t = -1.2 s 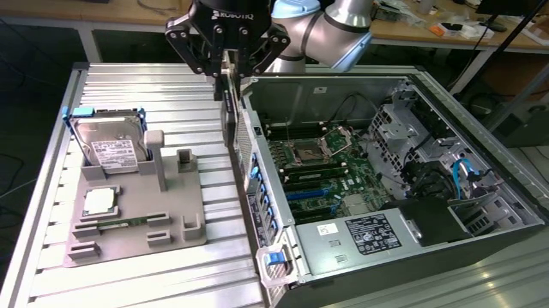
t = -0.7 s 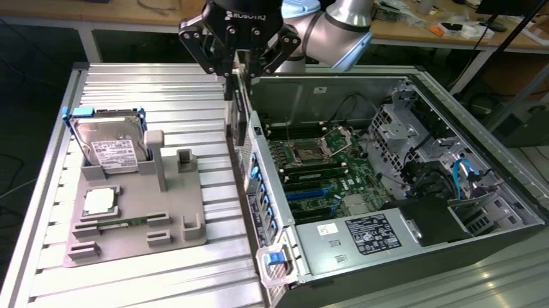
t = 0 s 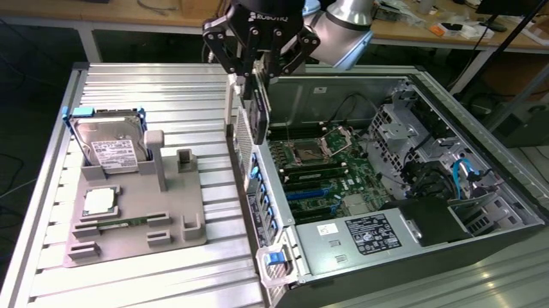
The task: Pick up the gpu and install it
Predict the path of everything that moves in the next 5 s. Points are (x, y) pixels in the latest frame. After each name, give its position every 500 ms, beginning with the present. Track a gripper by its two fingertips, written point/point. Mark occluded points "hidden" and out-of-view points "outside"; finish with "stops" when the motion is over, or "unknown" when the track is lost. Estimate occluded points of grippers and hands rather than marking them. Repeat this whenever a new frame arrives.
graphics card with black fan: (258, 104) (269, 103) (280, 103) (290, 102) (300, 102) (311, 102) (321, 102) (330, 101) (339, 101) (348, 101) (357, 100)
gripper: (260, 96)/(247, 96) (271, 95)/(258, 95) (281, 95)/(268, 95) (291, 94)/(279, 95) (302, 94)/(290, 94) (312, 94)/(301, 94) (322, 93)/(311, 93) (332, 93)/(321, 93) (342, 93)/(331, 93) (351, 92)/(340, 92) (360, 92)/(350, 92)

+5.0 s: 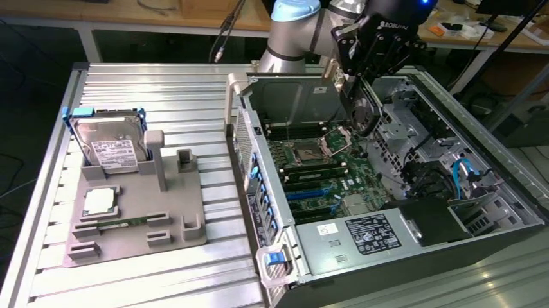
graphics card with black fan: (357, 100) (364, 100) (371, 99) (371, 99) (371, 99) (370, 100) (369, 101) (368, 102) (367, 103) stops
gripper: (360, 92)/(350, 92) (370, 91)/(360, 92) (373, 91)/(363, 91) (373, 91)/(363, 91) (373, 91)/(363, 91) (373, 92)/(363, 92) (373, 94)/(362, 93) (372, 96)/(362, 95) (371, 99)/(361, 97) stops

